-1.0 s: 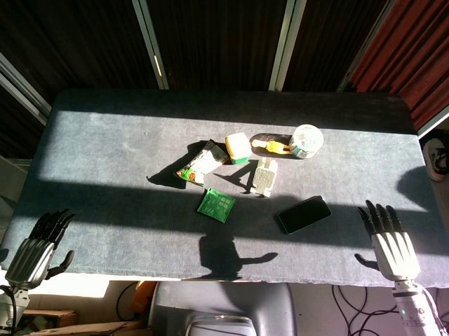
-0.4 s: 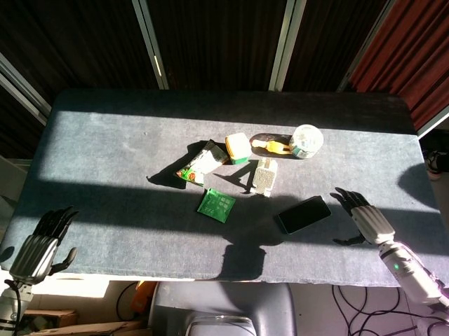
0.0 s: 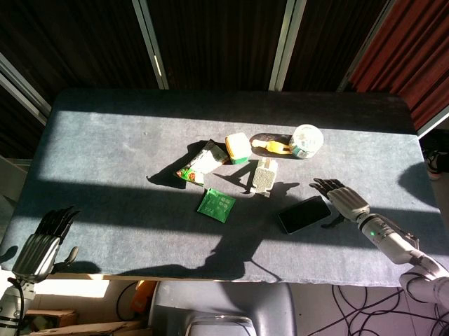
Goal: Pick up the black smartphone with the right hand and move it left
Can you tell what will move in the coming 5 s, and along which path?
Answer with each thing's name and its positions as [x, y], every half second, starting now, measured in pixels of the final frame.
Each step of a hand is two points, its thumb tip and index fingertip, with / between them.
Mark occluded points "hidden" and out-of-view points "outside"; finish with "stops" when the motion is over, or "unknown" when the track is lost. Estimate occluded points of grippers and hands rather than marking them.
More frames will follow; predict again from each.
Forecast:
black smartphone: [304, 214] [304, 214] [304, 214] [304, 214] [304, 214] [303, 214] [302, 214] [301, 208] [303, 189] [299, 162] [271, 164]
right robot hand: [321, 226]/[309, 185] [311, 230]/[297, 197] [307, 232]/[295, 200] [304, 230]/[294, 200] [303, 228]/[293, 200] [302, 229]/[293, 200] [301, 228]/[292, 200] [300, 222]/[291, 194] [306, 204]/[290, 179] [307, 174]/[275, 160] [284, 174]/[252, 154]

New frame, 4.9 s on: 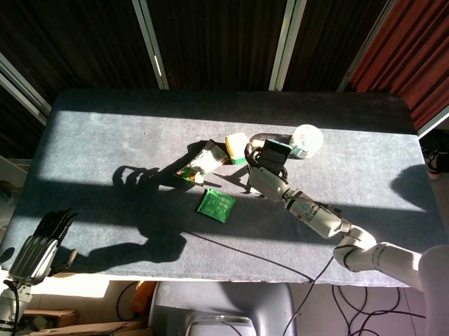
black smartphone: [272, 162] [268, 171] [267, 174] [265, 176] [266, 175] [268, 173] [270, 172] [270, 170] stops
right robot hand: [284, 172]/[253, 151] [282, 179]/[251, 162] [281, 183]/[250, 166] [279, 184]/[249, 166] [280, 183]/[249, 166] [282, 182]/[251, 164] [283, 181]/[253, 163] [282, 180]/[251, 161] [280, 178]/[248, 159] [279, 177]/[244, 157] [280, 179]/[240, 156]

